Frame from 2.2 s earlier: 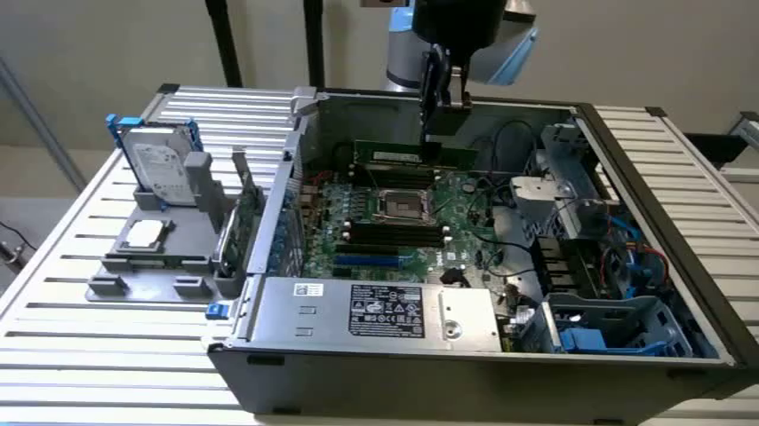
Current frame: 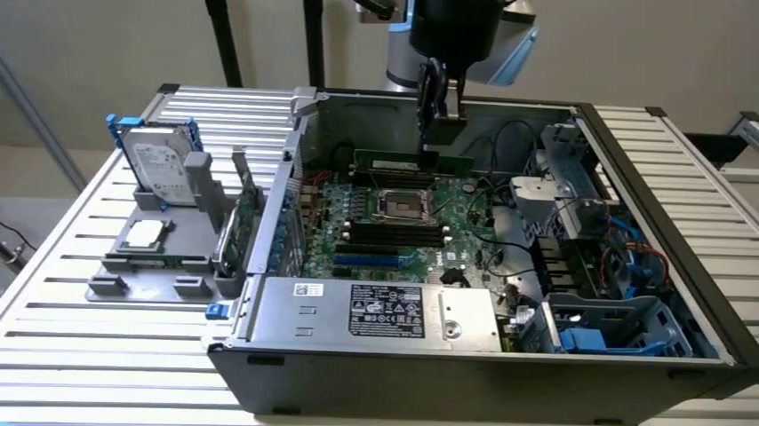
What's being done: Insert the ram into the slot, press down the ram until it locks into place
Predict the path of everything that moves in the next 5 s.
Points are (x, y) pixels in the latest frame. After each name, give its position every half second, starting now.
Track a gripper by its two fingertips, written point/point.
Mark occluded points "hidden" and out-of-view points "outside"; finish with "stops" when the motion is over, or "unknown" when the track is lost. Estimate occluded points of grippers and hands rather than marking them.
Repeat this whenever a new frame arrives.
green RAM stick: (414, 162) (412, 164) (411, 166) (410, 167) (408, 169) (407, 174) (407, 180) (406, 187) (404, 194) (403, 200) (401, 205)
gripper: (427, 154)/(428, 155) (426, 159)/(427, 160) (425, 160)/(425, 161) (423, 157)/(423, 158) (421, 160)/(421, 162) (420, 166)/(420, 167) (419, 172)/(419, 174) (418, 179)/(418, 180) (417, 186)/(417, 187) (416, 191)/(416, 193) (414, 196)/(415, 198)

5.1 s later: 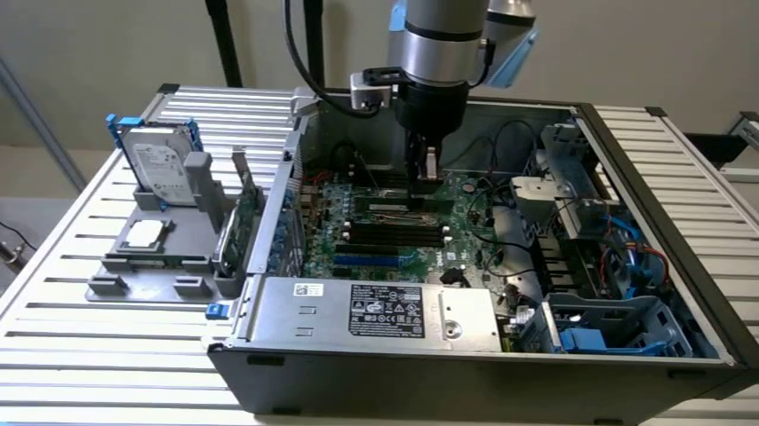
green RAM stick: (401, 206) (400, 211) (398, 215) (398, 220) (397, 222) (397, 224) stops
gripper: (414, 197)/(414, 199) (411, 202)/(411, 203) (409, 207)/(409, 208) (407, 211)/(407, 213) (406, 215)/(407, 216) stops

